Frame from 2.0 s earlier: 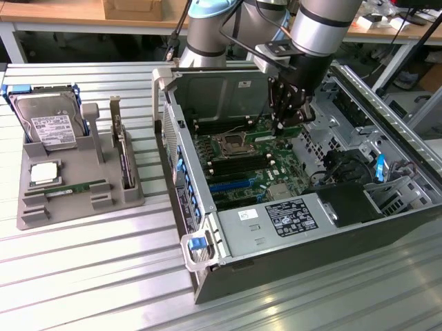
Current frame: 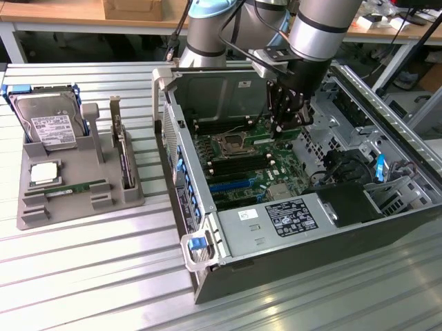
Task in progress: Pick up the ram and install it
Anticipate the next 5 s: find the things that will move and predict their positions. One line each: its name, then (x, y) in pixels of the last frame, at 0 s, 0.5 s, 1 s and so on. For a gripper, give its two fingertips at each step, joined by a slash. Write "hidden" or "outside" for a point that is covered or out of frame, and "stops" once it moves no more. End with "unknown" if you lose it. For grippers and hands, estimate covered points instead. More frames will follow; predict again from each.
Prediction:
gripper: (273, 135)/(274, 135) (273, 135)/(273, 136) (272, 136)/(273, 137) (272, 138)/(272, 138) (272, 138)/(272, 139) (271, 139)/(271, 140) (271, 140)/(271, 141) stops

